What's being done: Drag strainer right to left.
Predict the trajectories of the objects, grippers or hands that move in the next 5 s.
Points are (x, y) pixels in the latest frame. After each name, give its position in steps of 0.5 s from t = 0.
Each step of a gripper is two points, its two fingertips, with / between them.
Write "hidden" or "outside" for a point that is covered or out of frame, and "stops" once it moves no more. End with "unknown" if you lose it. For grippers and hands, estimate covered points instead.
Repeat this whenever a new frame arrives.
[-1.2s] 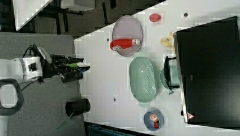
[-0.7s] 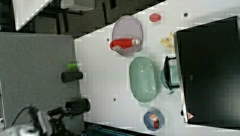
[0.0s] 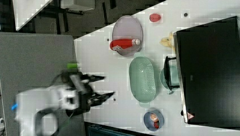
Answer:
green oval strainer: (143, 80) (143, 80) (141, 80) (139, 80) (136, 80) (130, 80) (122, 81) (114, 81) (108, 81) (105, 82) (103, 83)
black robot gripper: (105, 77)/(115, 92) (126, 73)/(132, 88) (138, 70)/(142, 86) (136, 72)/(139, 86) (134, 73)/(136, 87) (129, 74)/(130, 88) (121, 74)/(122, 88) (114, 75)/(115, 88) (107, 74)/(108, 86) (103, 74)/(104, 86) (101, 75)/(102, 87)

